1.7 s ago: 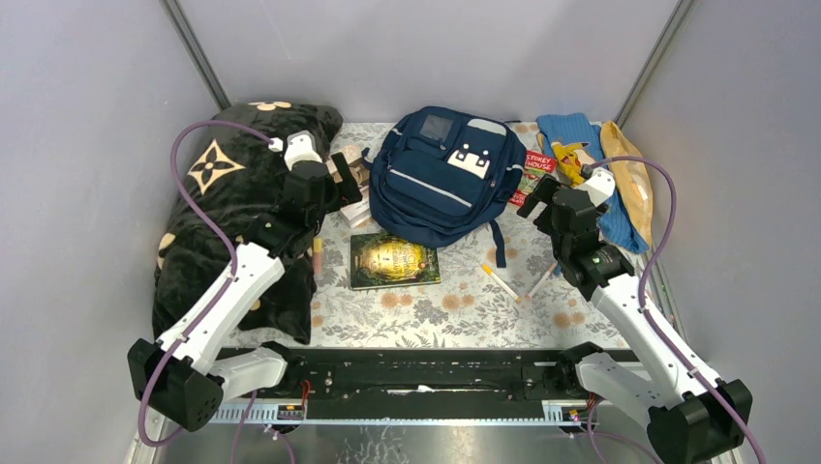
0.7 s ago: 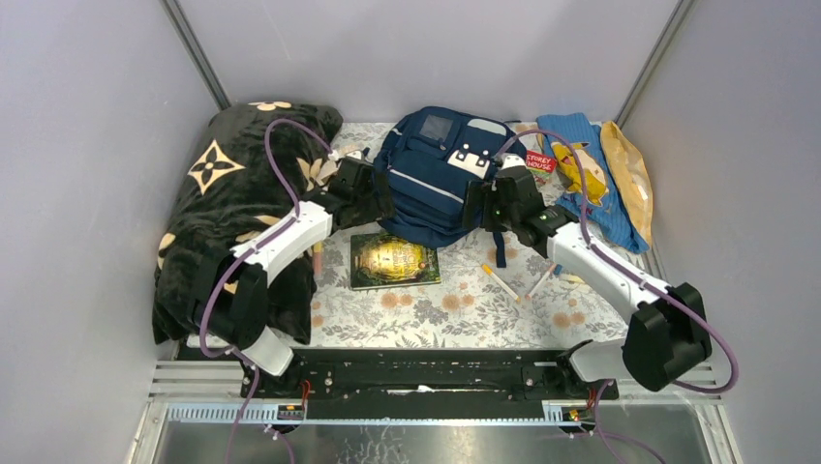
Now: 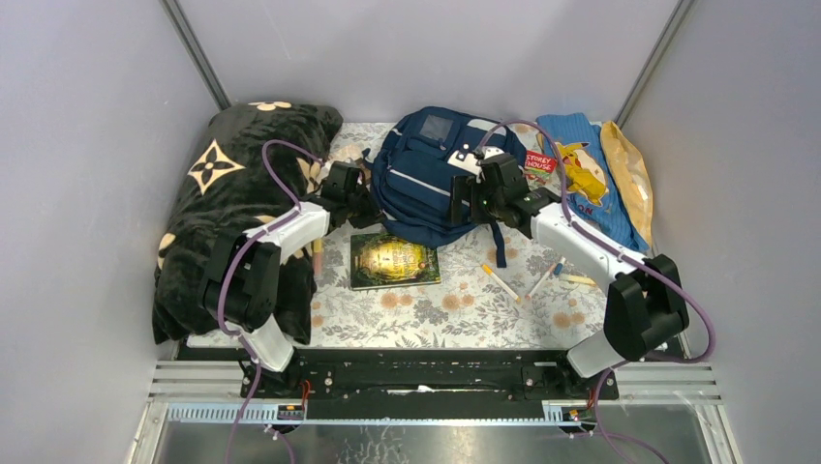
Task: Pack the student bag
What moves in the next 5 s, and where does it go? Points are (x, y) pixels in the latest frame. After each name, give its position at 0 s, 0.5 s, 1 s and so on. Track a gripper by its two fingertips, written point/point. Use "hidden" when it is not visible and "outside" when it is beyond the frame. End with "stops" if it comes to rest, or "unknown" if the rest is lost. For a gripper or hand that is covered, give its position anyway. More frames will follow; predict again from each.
green and gold book: (394, 260) (394, 260) (394, 260) (394, 260) (394, 260) (394, 260) (394, 260) (394, 260) (402, 276) (415, 293) (424, 298)
robot's left gripper: (383, 216)/(384, 215) (387, 223)/(387, 223) (389, 222)/(389, 222) (387, 218)/(387, 218) (382, 224)/(392, 219) (336, 232)/(364, 217) (356, 239)/(371, 231) (353, 229)/(366, 222) (360, 246)/(373, 240) (373, 296)/(399, 290) (392, 287)/(416, 282)
robot's right gripper: (448, 215)/(481, 213) (420, 221)/(449, 211) (404, 224)/(420, 217) (419, 183)/(419, 183) (433, 168)/(433, 168) (438, 213)/(465, 207) (459, 263)/(483, 266) (456, 256)/(481, 260) (453, 265)/(480, 269) (457, 290)/(480, 298) (449, 293)/(462, 301)

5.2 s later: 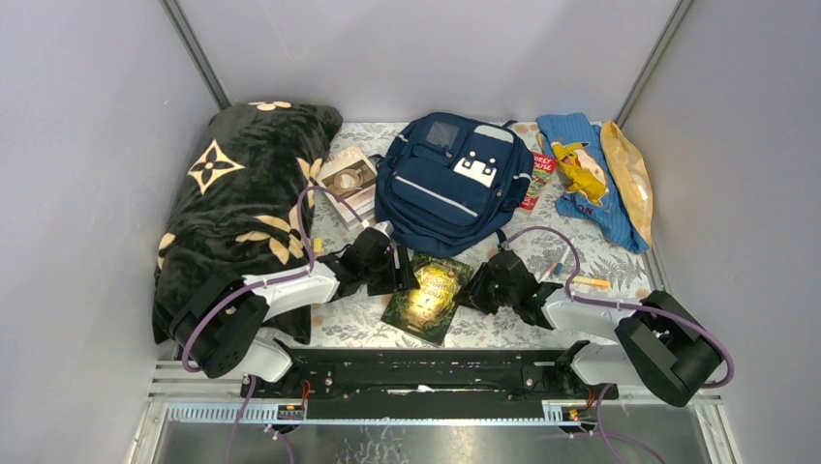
green and gold book: (427, 299) (436, 301) (443, 303) (436, 306) (430, 309) (427, 309) (427, 307) (424, 289) (423, 287) (430, 287) (438, 272)
robot's left gripper: (397, 290)/(420, 286) (413, 296)/(436, 294) (404, 300)/(432, 299) (397, 301)/(423, 302) (400, 305)/(415, 304) (399, 305)/(416, 303) (406, 298)/(410, 297) (409, 281)/(409, 281) (405, 278)/(405, 278) (410, 274)/(410, 274) (399, 243)/(415, 242)
robot's right gripper: (454, 297)/(459, 301) (460, 291)/(466, 295) (465, 295)/(465, 295) (458, 297)/(458, 297) (451, 303)/(451, 303) (449, 301)/(449, 301) (445, 299)/(451, 304) (448, 290)/(466, 290) (452, 289)/(466, 290) (447, 286)/(444, 289) (451, 273)/(450, 273)

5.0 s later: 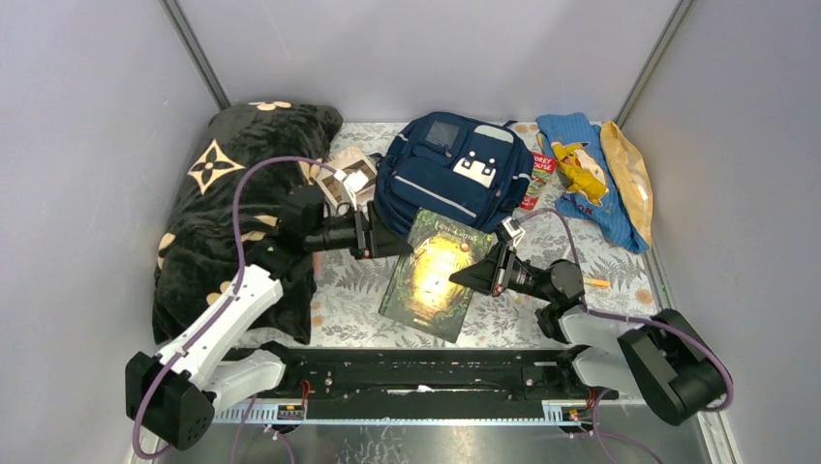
green and gold book: (437, 274) (441, 239) (437, 217) (415, 213) (397, 209) (359, 186) (353, 184) (350, 188) (358, 195) (367, 208) (375, 225)
robot's left gripper: (403, 249)/(415, 248) (365, 246)/(384, 238) (386, 250)/(391, 237) (393, 237)/(392, 231) (378, 216)/(379, 215) (345, 197)/(347, 195) (340, 194)/(342, 192) (335, 197)/(337, 195) (341, 207)/(342, 204) (345, 227)/(346, 225) (353, 235)/(354, 233)
robot's right gripper: (450, 276)/(449, 276) (464, 228)/(464, 229) (446, 220)/(446, 222) (423, 221)/(423, 223) (429, 220)/(434, 231) (433, 226)/(449, 222) (421, 233)/(438, 225) (419, 229)/(429, 225) (426, 209)/(426, 209) (431, 179)/(431, 179) (428, 168)/(428, 168)

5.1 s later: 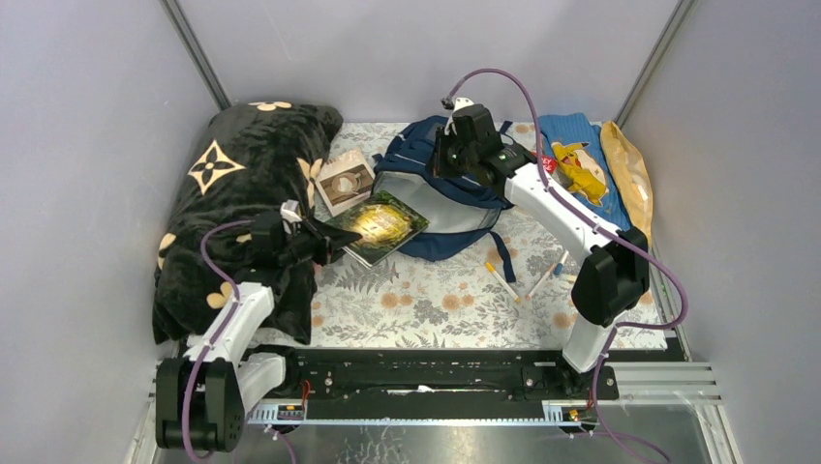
navy blue backpack: (444, 188) (443, 188) (443, 187) (443, 188) (443, 189) (443, 190) (440, 195) (438, 205) stops
green and gold book: (377, 228) (400, 208) (418, 194) (427, 188) (430, 186) (433, 187) (433, 191) (430, 200) (430, 203) hidden hidden
robot's left gripper: (362, 236)/(363, 234) (395, 215)/(395, 213) (419, 200)/(419, 198) (429, 185)/(429, 183) (431, 193)/(438, 171) (421, 212)/(437, 189) (408, 229)/(430, 211) (380, 253)/(409, 246) (389, 244)/(412, 249) (400, 219)/(427, 216) (408, 219)/(434, 215)
robot's right gripper: (428, 167)/(428, 167) (422, 166)/(422, 166) (417, 169)/(417, 169) (418, 174)/(418, 174) (420, 177)/(420, 177) (422, 176)/(422, 176) (424, 176)/(424, 176) (424, 192)/(424, 192) (427, 210)/(428, 209) (509, 171)/(536, 185) (523, 192)/(541, 209)

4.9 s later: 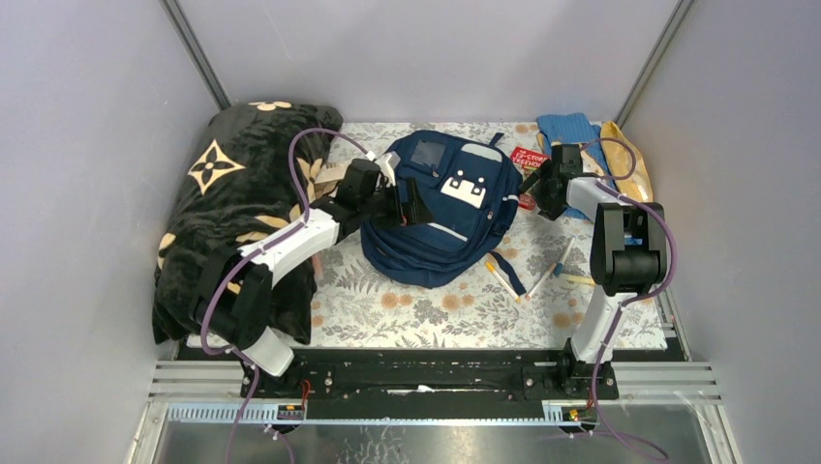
red Treehouse book: (526, 178) (525, 178) (525, 173) (533, 188) (538, 206) (539, 214) (540, 216) stops
robot's left gripper: (407, 221)/(433, 217) (414, 212)/(439, 210) (427, 211)/(451, 209) (484, 215)/(506, 213) (495, 233)/(517, 230) (515, 216)/(538, 215) (505, 211)/(529, 208) (491, 192)/(515, 190) (498, 199)/(522, 200) (513, 202)/(537, 205) (515, 204)/(538, 207)
robot's right gripper: (521, 193)/(540, 211) (535, 183)/(549, 198) (542, 182)/(542, 182) (545, 181)/(545, 181) (546, 227)/(546, 227) (538, 234)/(549, 251) (540, 231)/(541, 235) (544, 229)/(544, 229) (541, 246)/(548, 257) (545, 236)/(551, 250) (549, 231)/(552, 241)

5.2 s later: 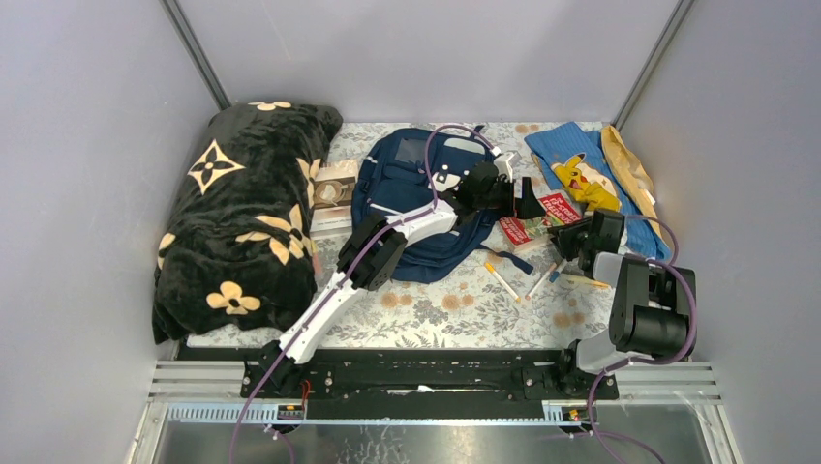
red Treehouse book: (540, 220) (540, 220) (548, 211) (550, 186) (534, 170) (516, 170) (498, 170) (486, 170) (486, 168) (481, 169) (476, 170)
robot's left gripper: (516, 205)/(538, 208) (517, 206)/(539, 209) (522, 190)/(547, 194) (464, 166)/(490, 163) (449, 209)/(464, 199) (454, 197)/(463, 187) (455, 202)/(463, 190) (436, 191)/(451, 185) (443, 199)/(456, 191) (458, 198)/(467, 188) (459, 195)/(465, 186)
robot's right gripper: (549, 228)/(552, 236) (548, 231)/(548, 231) (553, 222)/(553, 222) (565, 191)/(565, 191) (544, 178)/(544, 178) (509, 182)/(509, 182) (502, 180)/(502, 180) (502, 179)/(502, 179) (502, 176)/(502, 176) (494, 178)/(494, 178) (493, 178)/(493, 178)

